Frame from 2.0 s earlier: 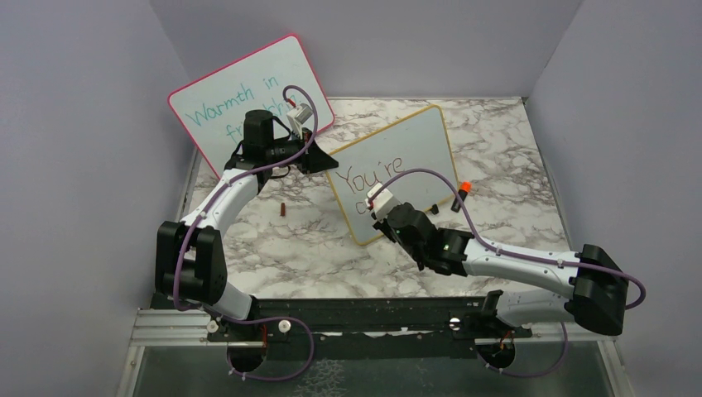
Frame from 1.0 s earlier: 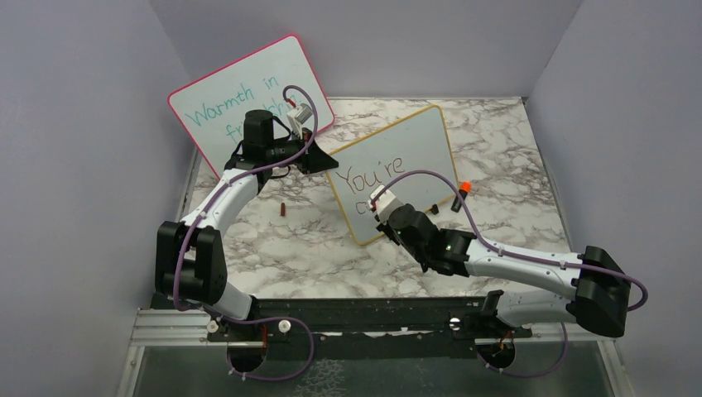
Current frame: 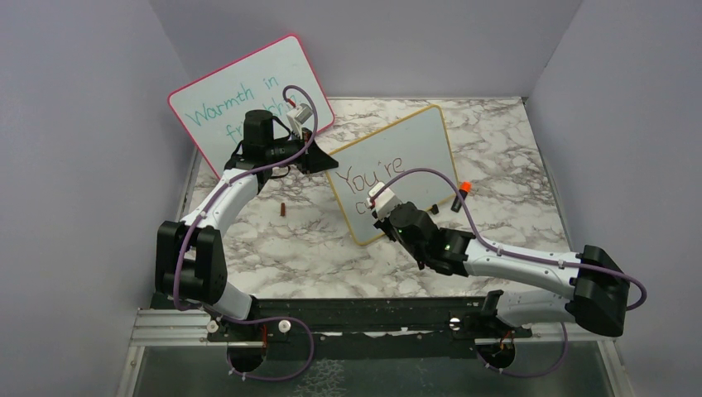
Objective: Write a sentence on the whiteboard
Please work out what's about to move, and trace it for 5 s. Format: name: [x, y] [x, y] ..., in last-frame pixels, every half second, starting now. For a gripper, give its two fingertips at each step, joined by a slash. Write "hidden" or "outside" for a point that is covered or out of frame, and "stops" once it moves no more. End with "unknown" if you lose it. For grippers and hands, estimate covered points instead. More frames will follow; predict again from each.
robot's right gripper: [384, 211]/[386, 208] [386, 213]/[388, 211] [388, 216]/[390, 213] [390, 214]/[392, 212] [389, 213]/[391, 211] [386, 211]/[388, 208] [387, 213]/[390, 211] [393, 225]/[395, 222] [390, 217]/[393, 215] [386, 211]/[389, 209] [389, 206]/[392, 204]

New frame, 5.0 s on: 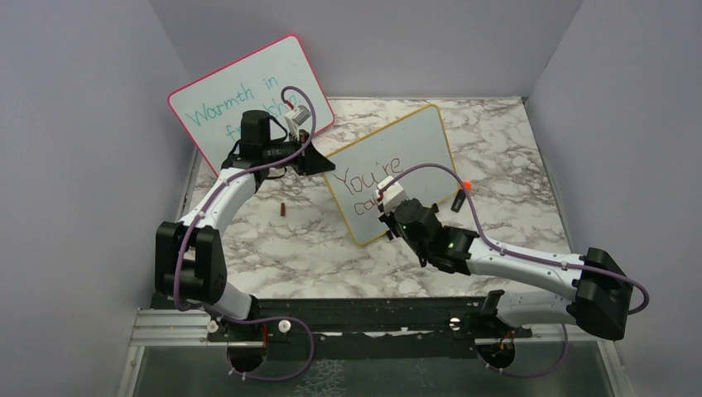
yellow-framed whiteboard: [394, 174] [394, 174] [394, 174] [394, 174] [394, 174] [395, 174] [395, 174] [394, 174] [391, 177] [381, 177] [380, 177]
red-ink marker: [387, 212] [389, 213] [387, 215] [395, 212] [401, 210] [403, 209] [403, 210] [403, 212] [398, 214] [394, 214] [388, 215]
robot's left gripper: [333, 164]/[333, 165] [333, 164]/[333, 165] [333, 164]/[333, 165] [333, 164]/[333, 165] [328, 162]/[333, 165] [309, 161]/[329, 164] [323, 180]/[340, 183] [338, 177]/[345, 179] [334, 179]/[335, 180] [327, 175]/[328, 176] [327, 179]/[329, 180]

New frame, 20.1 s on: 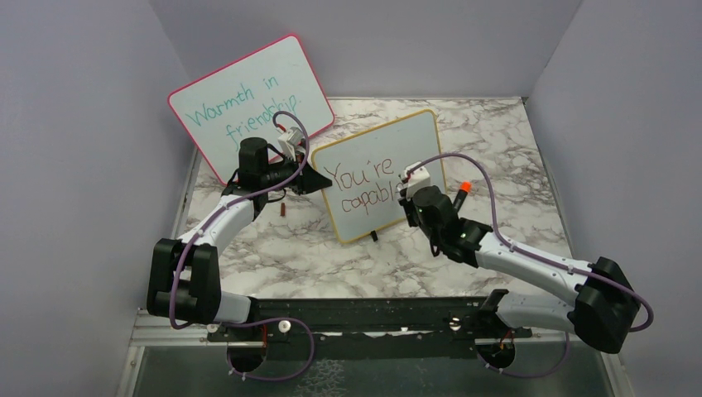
red-ink marker: [407, 197] [407, 202] [411, 201] [415, 199] [417, 201] [407, 218] [399, 226] [391, 227] [385, 228] stops
robot's right gripper: [405, 201]/[407, 199] [406, 208]/[409, 207] [413, 206]/[416, 204] [417, 203]/[420, 202] [419, 207]/[422, 206] [407, 216]/[409, 215] [390, 226]/[392, 224] [388, 227]/[390, 225] stops

